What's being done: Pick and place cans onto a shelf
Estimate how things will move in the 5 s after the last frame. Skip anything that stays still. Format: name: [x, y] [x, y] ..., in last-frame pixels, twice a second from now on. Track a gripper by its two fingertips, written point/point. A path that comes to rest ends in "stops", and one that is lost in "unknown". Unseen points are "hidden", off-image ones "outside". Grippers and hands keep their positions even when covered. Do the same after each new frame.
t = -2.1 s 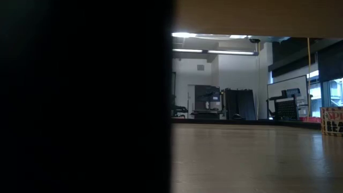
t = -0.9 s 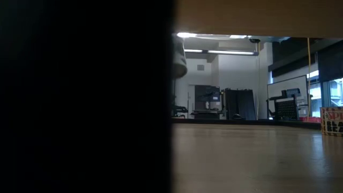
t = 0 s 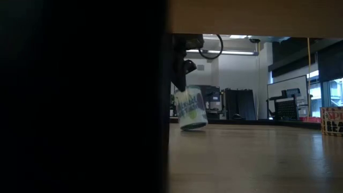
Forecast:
left gripper: [183, 92]/[185, 93] [186, 93]/[189, 95] [183, 73]/[186, 72] [182, 60]/[184, 59] outside outside outside outside outside outside outside
right gripper: outside outside outside outside [221, 41]/[223, 40] [196, 68]/[198, 67] [193, 87]/[195, 86] [195, 90]/[197, 89] [196, 97]/[199, 96] [195, 101]/[198, 99] [192, 101]/[195, 99]

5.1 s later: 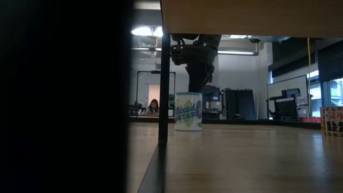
mixed vegetables can: [188, 112] [200, 96] [203, 56] hidden hidden hidden hidden hidden hidden hidden hidden
right gripper: [191, 100]/[194, 99] [198, 83]/[201, 82] [201, 43]/[203, 43] outside outside outside outside outside outside outside outside

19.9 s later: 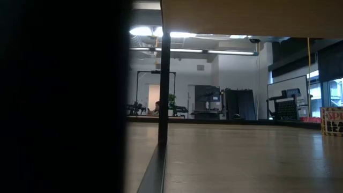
spicy black beans can: [337, 122] [337, 122] [337, 122] [337, 122] [337, 122] [337, 122] [337, 122] [337, 122] [337, 122] [333, 121] [317, 119]
right gripper: outside outside outside outside outside [318, 60]/[316, 60] [323, 82]/[320, 81] [324, 100]/[321, 99] [329, 110]/[325, 109] [326, 116]/[322, 115] [315, 112]/[312, 110]

